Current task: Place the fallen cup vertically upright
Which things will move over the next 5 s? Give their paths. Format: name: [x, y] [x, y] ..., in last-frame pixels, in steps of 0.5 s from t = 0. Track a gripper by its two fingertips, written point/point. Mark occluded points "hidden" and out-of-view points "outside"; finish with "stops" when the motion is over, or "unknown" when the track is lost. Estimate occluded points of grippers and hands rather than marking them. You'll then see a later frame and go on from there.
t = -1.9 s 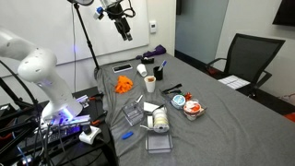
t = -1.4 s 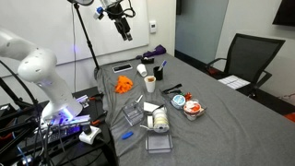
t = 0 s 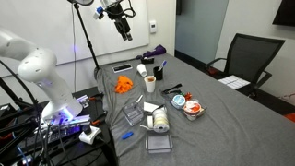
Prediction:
gripper: [131, 39]/[126, 39] [131, 39]/[126, 39] [131, 39]/[126, 39] [131, 39]/[126, 39] [131, 39]/[126, 39] [131, 39]/[126, 39] [131, 39]/[126, 39] [131, 39]/[126, 39] [130, 40]/[126, 41] [130, 46]/[127, 47] [133, 49]/[130, 46]

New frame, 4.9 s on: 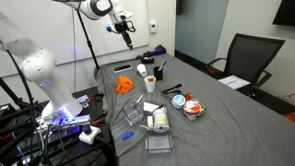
gripper: [132, 49]/[129, 46] [133, 48]/[131, 45] [133, 48]/[131, 45] [132, 51]/[131, 50] [134, 56]/[134, 56] [138, 57]/[137, 58] [140, 56]/[139, 58] [140, 57]/[138, 58] [141, 59]/[139, 58] [140, 63]/[139, 60] [140, 63]/[138, 61]

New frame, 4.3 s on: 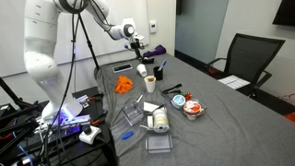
gripper: [141, 61]/[139, 59] [140, 63]/[138, 61] [140, 64]/[138, 61] [139, 64]/[137, 61] [140, 65]/[139, 63] [141, 66]/[140, 65] [141, 66]/[141, 66] [141, 67]/[141, 68] [142, 68]/[142, 68] [142, 67]/[142, 67] [144, 63]/[144, 63]

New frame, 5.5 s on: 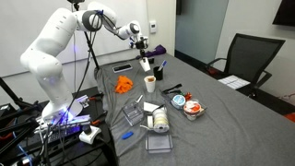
white paper cup: [145, 64] [141, 64] [139, 64] [139, 65] [139, 65] [141, 68] [141, 71] [140, 74] [141, 75] stops
gripper: [145, 62]/[145, 62] [141, 62]/[141, 62] [139, 62]/[139, 62] [139, 65]/[139, 64] [139, 64]/[138, 64] [141, 66]/[141, 66] [141, 71]/[141, 71] [140, 74]/[140, 73] [141, 74]/[141, 74] [142, 75]/[142, 75] [142, 77]/[142, 74]

